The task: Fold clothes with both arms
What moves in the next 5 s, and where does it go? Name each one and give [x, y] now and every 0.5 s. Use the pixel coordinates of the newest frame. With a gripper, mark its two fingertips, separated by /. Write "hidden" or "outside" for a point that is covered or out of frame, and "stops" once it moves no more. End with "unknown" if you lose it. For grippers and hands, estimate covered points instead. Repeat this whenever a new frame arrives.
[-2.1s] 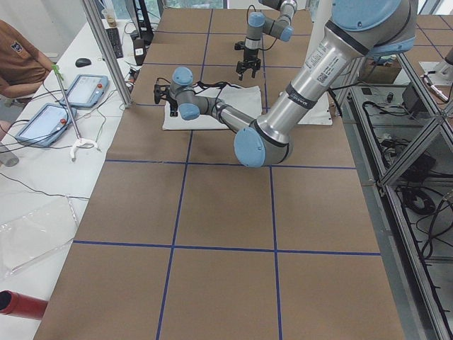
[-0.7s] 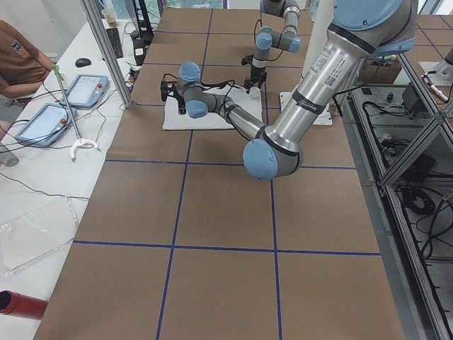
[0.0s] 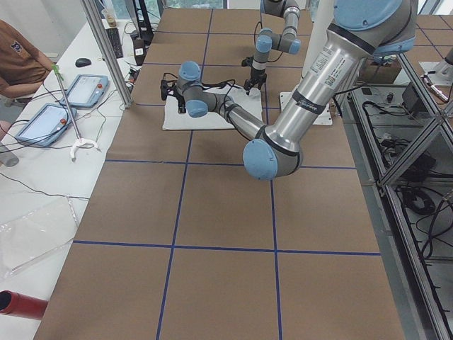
robot's left gripper: [180, 112]/[180, 103] [180, 112]/[180, 103] [180, 114]/[180, 105] [184, 116]/[184, 106] [216, 112]/[213, 103] [246, 120]/[242, 111] [262, 126]/[257, 118] [267, 127]/[261, 119] [269, 127]/[265, 121] [269, 128]/[265, 122] [268, 128]/[266, 124]
robot's right gripper: [248, 95]/[259, 89] [250, 95]/[256, 92] [252, 93]/[253, 93] [252, 90]/[253, 90] [255, 88]/[256, 88] [258, 89]/[259, 88] stops

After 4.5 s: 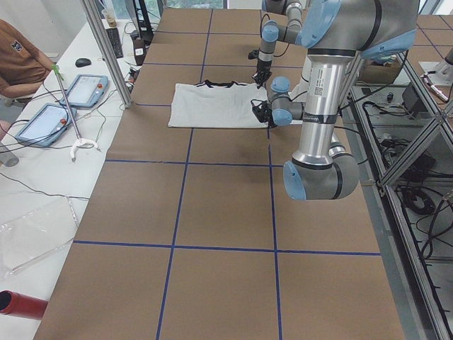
white shirt with black trim: [218, 106] [219, 105] [220, 104] [219, 104] [217, 104] [214, 104] [212, 104] [210, 104] stops
robot's left gripper: [269, 128]/[265, 122] [268, 128]/[266, 124] [267, 123]/[267, 123] [273, 107]/[273, 107] [255, 96]/[255, 96] [228, 97]/[228, 97] [209, 103]/[209, 103] [193, 111]/[193, 111] [169, 123]/[169, 118] [165, 127]/[166, 119] [164, 135]/[167, 127]
robot's right gripper: [259, 89]/[260, 89] [259, 89]/[260, 89] [259, 89]/[260, 89] [266, 83]/[267, 83] [255, 72]/[257, 72] [235, 70]/[237, 70] [215, 76]/[217, 76] [202, 82]/[203, 82] [180, 75]/[191, 72] [176, 64]/[187, 60] [182, 42]/[190, 37]

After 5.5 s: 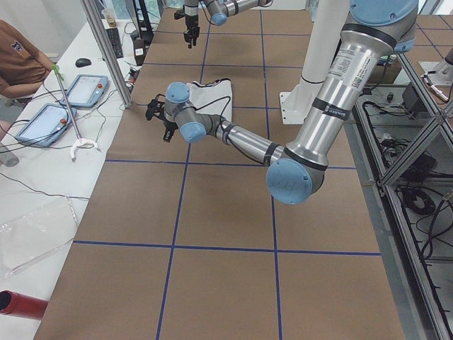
robot's left gripper: [168, 141]/[171, 132] [170, 142]/[174, 133] [171, 142]/[174, 133] [170, 142]/[174, 133] [169, 149]/[173, 139] [168, 168]/[173, 158] [162, 188]/[169, 177] [159, 210]/[167, 197] [167, 221]/[179, 199] [171, 222]/[182, 200] [172, 224]/[183, 202]
robot's right gripper: [190, 48]/[195, 45] [203, 72]/[203, 72] [199, 86]/[199, 86] [192, 92]/[192, 92] [180, 81]/[180, 81] [189, 56]/[189, 56] [211, 28]/[211, 28] [226, 13]/[226, 13] [229, 12]/[229, 8] [229, 11]/[229, 5] [228, 10]/[229, 4]

